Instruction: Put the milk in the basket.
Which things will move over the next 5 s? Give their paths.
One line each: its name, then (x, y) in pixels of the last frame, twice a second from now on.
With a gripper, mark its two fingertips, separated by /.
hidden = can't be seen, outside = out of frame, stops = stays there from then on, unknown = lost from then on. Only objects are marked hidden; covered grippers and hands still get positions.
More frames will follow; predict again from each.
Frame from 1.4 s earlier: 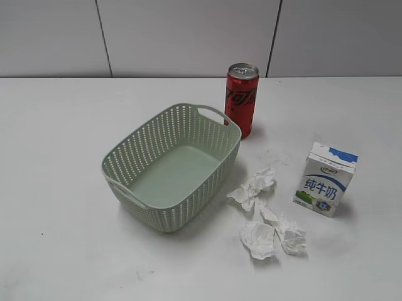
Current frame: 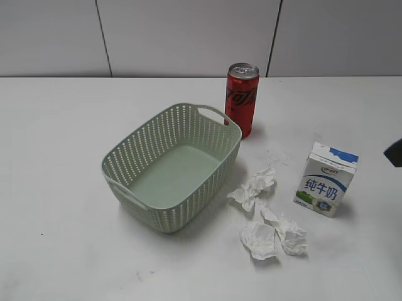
white and blue milk carton: (325, 179) (325, 179) (325, 179) (325, 179) (314, 147) (271, 144) (223, 148) (177, 152) stops
robot's right gripper: outside (340, 164)/(347, 127) (322, 171)/(332, 138) (321, 185)/(326, 165) (322, 164)/(325, 145) (226, 76)/(228, 53) (168, 138)/(168, 118) (169, 163)/(169, 135) (177, 109)/(185, 74) (319, 106)/(350, 88) outside

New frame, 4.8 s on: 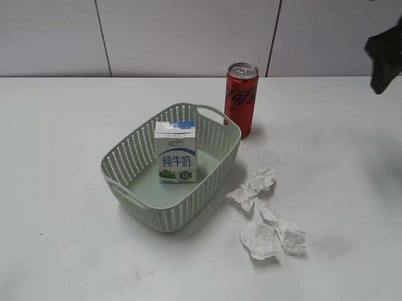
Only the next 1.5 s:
robot's right gripper: (381, 94)/outside outside outside outside

